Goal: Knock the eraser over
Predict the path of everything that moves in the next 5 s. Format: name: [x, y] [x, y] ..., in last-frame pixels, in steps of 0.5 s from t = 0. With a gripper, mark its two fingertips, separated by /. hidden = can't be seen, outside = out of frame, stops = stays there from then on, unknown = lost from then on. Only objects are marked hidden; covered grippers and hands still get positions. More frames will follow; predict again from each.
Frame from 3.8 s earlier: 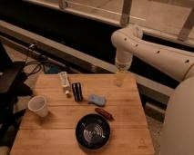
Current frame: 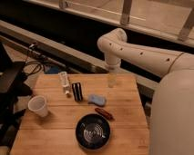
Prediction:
robot's right gripper: [112, 87]/[114, 70] [111, 85]/[113, 73] [100, 84]/[101, 82] [90, 88]/[90, 88] [87, 87]/[87, 86] [85, 86]/[86, 85] [84, 87]/[84, 86] [83, 88]/[83, 87] [82, 88]/[82, 87] [80, 89]/[81, 88] [78, 89]/[78, 88]

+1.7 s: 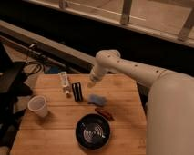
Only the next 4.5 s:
black and white striped eraser: [77, 92] [77, 92] [77, 92] [77, 92] [76, 92] [76, 92] [75, 92] [75, 91] [76, 89] [76, 87]
robot's right gripper: [89, 87]/[89, 86] [86, 87]/[87, 86] [85, 87]/[85, 86] [84, 88]/[84, 87] [82, 88]/[83, 87] [81, 88]/[81, 87] [80, 89]/[80, 88] [77, 89]/[77, 88] [75, 89]/[76, 88] [74, 89]/[74, 88]

